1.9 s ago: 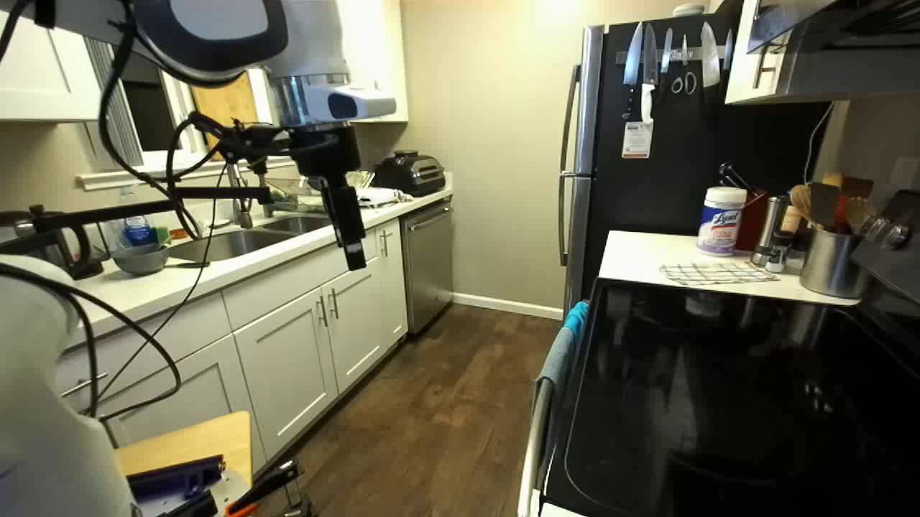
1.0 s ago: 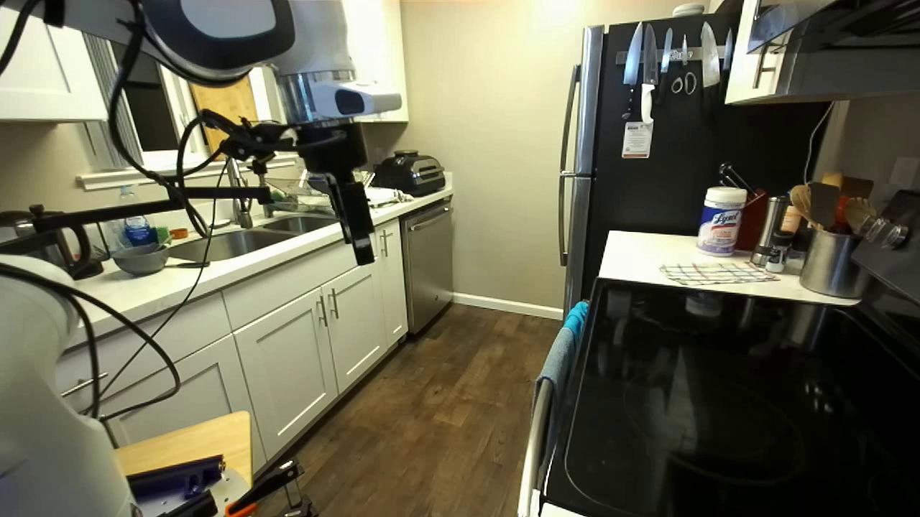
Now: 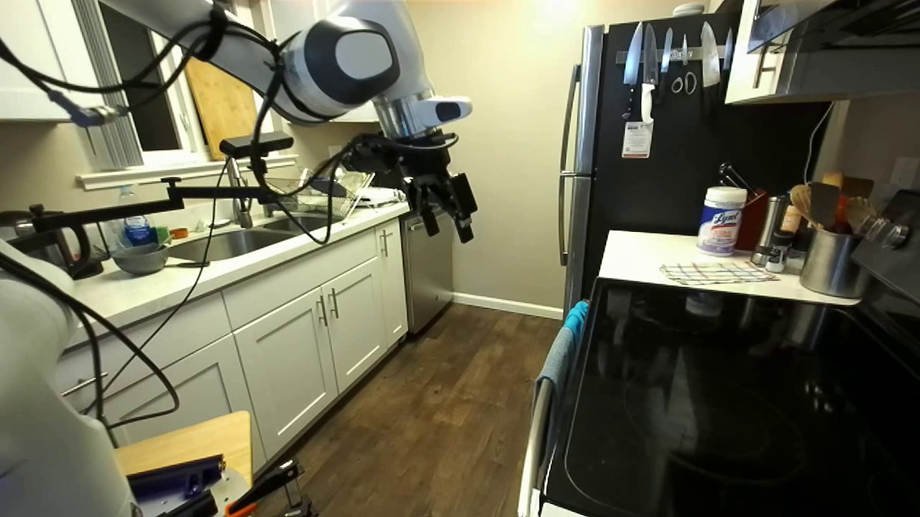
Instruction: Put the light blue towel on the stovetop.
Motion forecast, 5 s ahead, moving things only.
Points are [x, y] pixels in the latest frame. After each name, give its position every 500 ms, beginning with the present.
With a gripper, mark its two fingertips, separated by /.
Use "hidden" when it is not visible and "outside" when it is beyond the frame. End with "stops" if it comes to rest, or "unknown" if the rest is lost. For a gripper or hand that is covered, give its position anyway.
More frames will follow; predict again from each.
gripper: [467, 242]/[436, 236] [484, 263]/[451, 260] [495, 270]/[461, 268] [496, 270]/[462, 269] [506, 280]/[474, 281] [521, 292]/[488, 298] [537, 299]/[503, 307] [539, 301]/[505, 309] [540, 301]/[506, 309] [544, 306]/[511, 313] [550, 321]/[515, 326]

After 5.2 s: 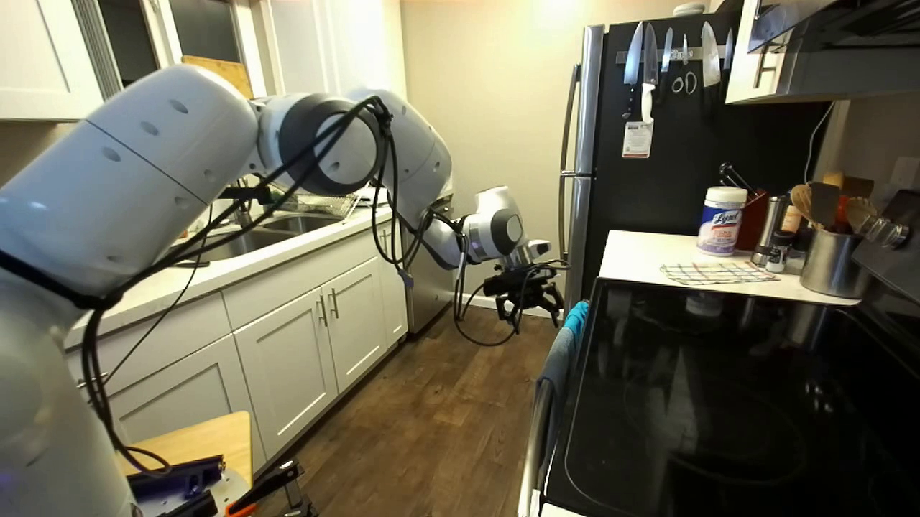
light blue towel: [555, 379] [555, 379] [555, 379] [555, 379] [553, 378] [552, 378] [551, 370] [551, 361] [556, 342] [566, 337] [577, 345]
gripper: [555, 326]/[520, 332] [562, 342]/[527, 349] [566, 348]/[530, 355] [568, 352]/[533, 358] [565, 356]/[546, 359] [560, 347]/[553, 349] [556, 327]/[555, 327] [559, 316]/[557, 316] [577, 295]/[575, 295] [597, 268]/[595, 268] [619, 287]/[617, 288]

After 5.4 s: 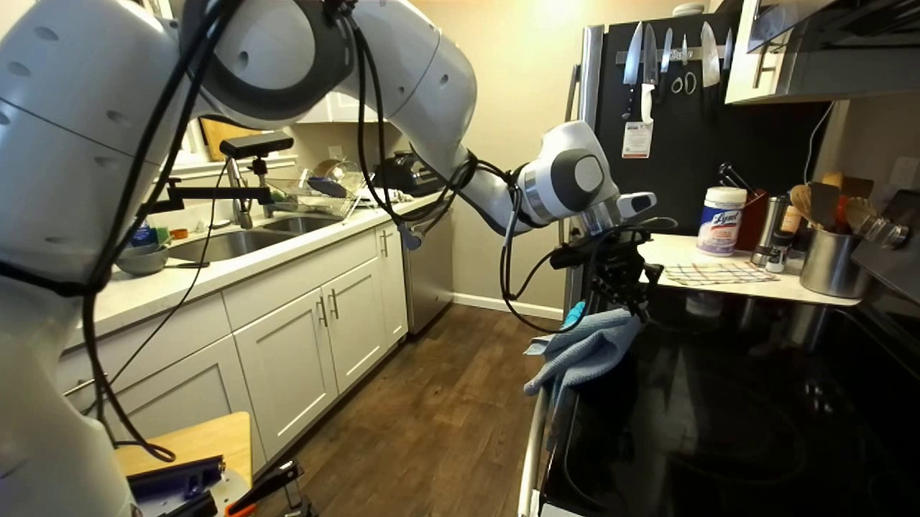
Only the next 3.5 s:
light blue towel: [586, 350] [604, 359] [622, 368] [640, 377] [671, 382] [697, 393] [709, 406] [709, 406]
gripper: [643, 320]/[641, 320] [663, 340]/[661, 340] [692, 342]/[689, 342] [730, 350]/[726, 350] [782, 337]/[778, 337] [792, 327]/[778, 328] [796, 311]/[748, 316] [730, 285]/[677, 295]

